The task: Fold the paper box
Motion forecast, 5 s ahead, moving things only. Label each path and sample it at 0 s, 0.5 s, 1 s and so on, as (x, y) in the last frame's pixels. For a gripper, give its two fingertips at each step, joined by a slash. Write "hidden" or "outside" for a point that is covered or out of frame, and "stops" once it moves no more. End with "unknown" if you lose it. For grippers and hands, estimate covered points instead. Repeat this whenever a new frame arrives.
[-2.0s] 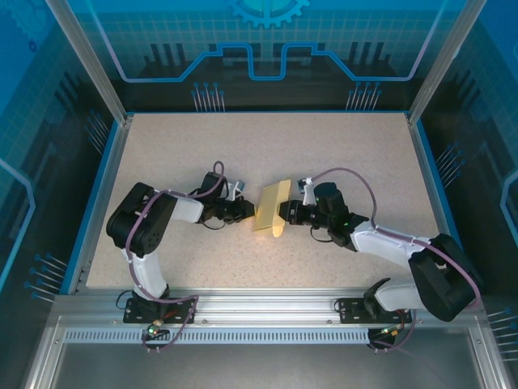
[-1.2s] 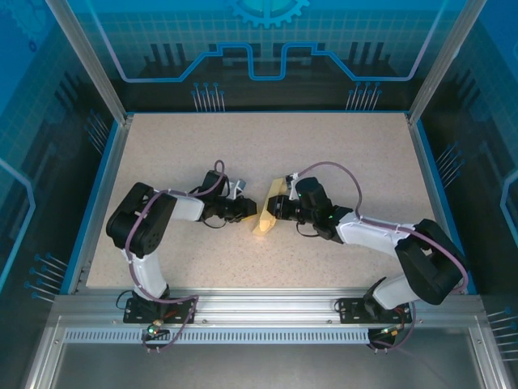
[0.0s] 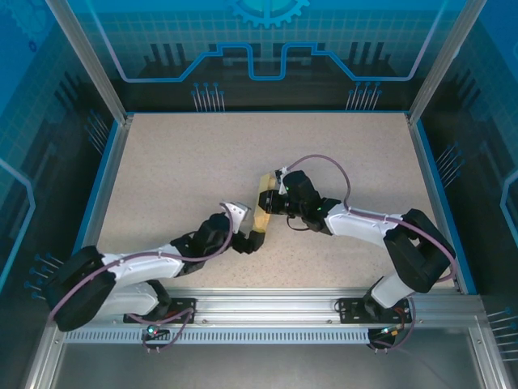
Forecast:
yellow paper box: (265, 203) (265, 203) (266, 202) (269, 201) (270, 200) (274, 203) (274, 204) (274, 205) stops
robot's left gripper: (240, 218)/(262, 231) (247, 209)/(269, 222) (254, 210)/(268, 219) (256, 212)/(265, 217) (255, 206)/(262, 213) (257, 208)/(263, 216) (257, 210)/(263, 218) (258, 210)/(263, 218) (261, 207)/(267, 215) (264, 206)/(271, 216) (260, 198)/(272, 213)
robot's right gripper: (260, 199)/(263, 199) (260, 199)/(263, 199) (259, 198)/(263, 199) (264, 197)/(272, 198) (287, 177)/(299, 173) (292, 177)/(301, 169) (292, 182)/(298, 173) (290, 181)/(291, 180) (296, 182)/(296, 182) (301, 187)/(301, 187) (299, 188)/(300, 188)

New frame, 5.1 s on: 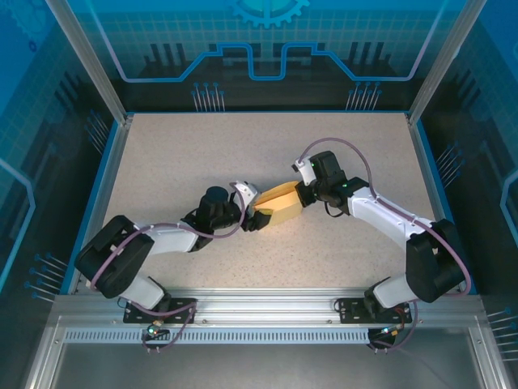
yellow paper box: (278, 204) (275, 206) (276, 209) (278, 214) stops
robot's left gripper: (259, 197)/(271, 211) (246, 200)/(260, 209) (249, 203)/(253, 204) (246, 205)/(252, 208) (237, 204)/(253, 213) (262, 219)/(275, 236) (266, 215)/(275, 228) (269, 214)/(276, 223) stops
robot's right gripper: (299, 188)/(300, 188) (299, 189)/(299, 189) (299, 190)/(299, 190) (299, 195)/(300, 195) (299, 196)/(299, 195) (299, 196)/(299, 196) (299, 197)/(300, 197) (299, 198)/(299, 197) stops

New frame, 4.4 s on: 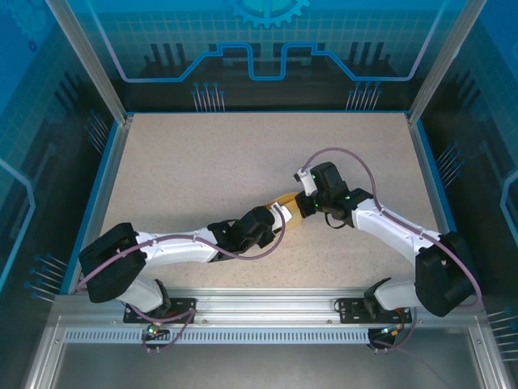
robot's left gripper: (270, 214)/(276, 222) (269, 213)/(275, 221) (269, 213)/(275, 222) (269, 214)/(275, 222) (270, 213)/(276, 221) (269, 213)/(276, 221) (268, 211)/(277, 223) (266, 205)/(279, 221) (237, 202)/(256, 214) (244, 215)/(252, 220) (249, 219)/(251, 221)
robot's right gripper: (299, 199)/(299, 199) (300, 201)/(300, 201) (300, 203)/(300, 203) (302, 206)/(302, 206) (302, 207)/(303, 206) (302, 206)/(302, 206) (301, 208)/(301, 208) stops

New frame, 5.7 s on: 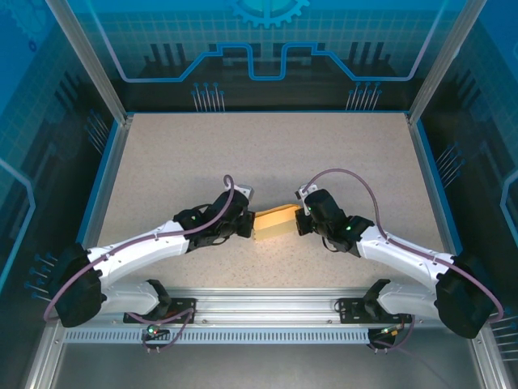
robot's left gripper: (250, 218)/(251, 218) (250, 217)/(251, 217) (250, 216)/(251, 216) (248, 218)/(248, 218) (248, 219)/(248, 219) (247, 219)/(249, 219) (238, 219)/(253, 223) (245, 208)/(263, 229) (258, 210)/(266, 232) (263, 215)/(266, 228) (264, 216)/(267, 227)

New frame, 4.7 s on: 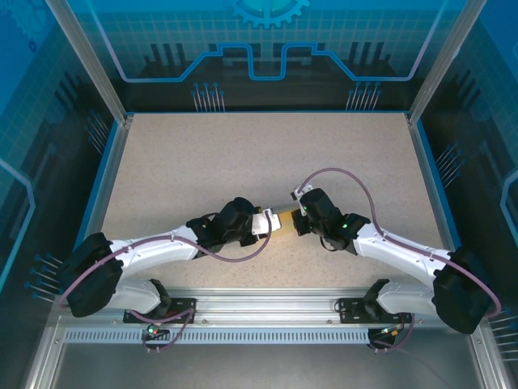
yellow paper box: (273, 222) (274, 221) (274, 220) (274, 220) (274, 220) (274, 220) (274, 220) (276, 221) (276, 221) (276, 214) (275, 202)
robot's left gripper: (263, 216)/(266, 227) (264, 216)/(267, 226) (265, 216)/(268, 225) (265, 216)/(268, 226) (259, 205)/(272, 226) (234, 210)/(253, 212) (246, 218)/(254, 217) (249, 216)/(254, 216) (250, 215)/(255, 215) (251, 210)/(255, 209) (246, 189)/(253, 187)
robot's right gripper: (296, 213)/(298, 212) (294, 221)/(304, 216) (296, 204)/(307, 201) (294, 210)/(300, 209) (293, 208)/(299, 208) (293, 208)/(299, 206) (293, 208)/(300, 206) (296, 208)/(305, 207) (299, 213)/(302, 212) (295, 208)/(301, 209) (289, 180)/(295, 180)

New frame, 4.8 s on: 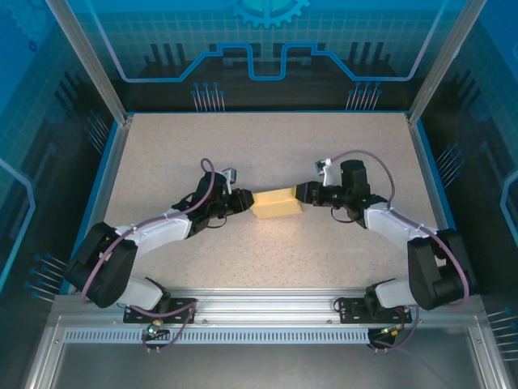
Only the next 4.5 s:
robot's left gripper: (248, 199)/(253, 198) (246, 183)/(255, 181) (249, 195)/(259, 194) (242, 206)/(256, 205) (204, 180)/(229, 182) (156, 177)/(188, 173) (166, 184)/(194, 184) stops
robot's right gripper: (292, 191)/(298, 192) (288, 174)/(294, 174) (291, 194)/(298, 193) (296, 206)/(305, 206) (319, 181)/(342, 175) (350, 180)/(380, 182) (340, 185)/(367, 184) (336, 186)/(363, 183) stops

